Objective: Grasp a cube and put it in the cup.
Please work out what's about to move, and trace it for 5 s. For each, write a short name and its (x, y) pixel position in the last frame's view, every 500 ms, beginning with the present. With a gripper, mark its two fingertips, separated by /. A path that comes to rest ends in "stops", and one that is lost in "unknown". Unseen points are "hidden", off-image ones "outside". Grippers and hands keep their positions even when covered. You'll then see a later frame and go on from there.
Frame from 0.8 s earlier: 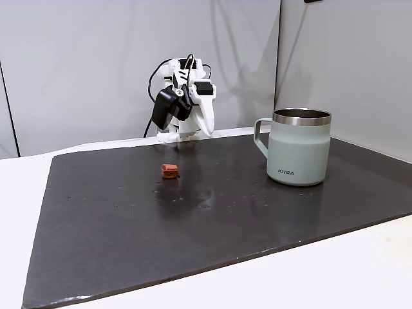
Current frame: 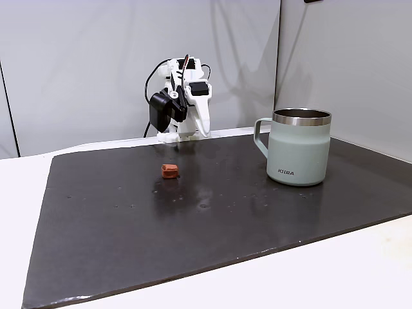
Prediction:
small red-orange cube: (170, 171) (170, 171) (170, 171) (170, 171) (170, 171) (170, 171) (170, 171) (165, 170) (162, 169) (163, 155) (171, 133)
gripper: (205, 138)/(205, 138) (201, 120)/(201, 120) (193, 119)/(193, 119) (175, 132)/(175, 132) (171, 150)/(171, 150) (168, 156)/(175, 157) (165, 165)/(171, 169) (167, 178)/(173, 184) (166, 178)/(169, 181) (165, 175)/(167, 177) (175, 130)/(178, 130)

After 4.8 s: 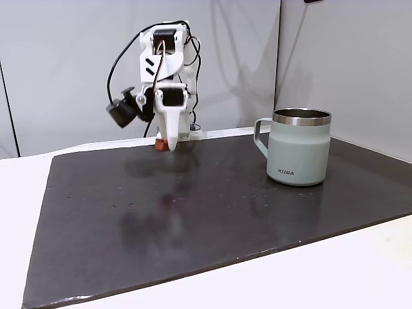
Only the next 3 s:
small red-orange cube: (163, 144) (184, 116) (204, 89) (243, 85) hidden hidden hidden
gripper: (168, 152)/(170, 153) (185, 101)/(188, 99) (202, 92)/(206, 89) (246, 93)/(251, 91) (280, 98)/(285, 95) (297, 99)/(303, 97) (296, 104)/(316, 97)

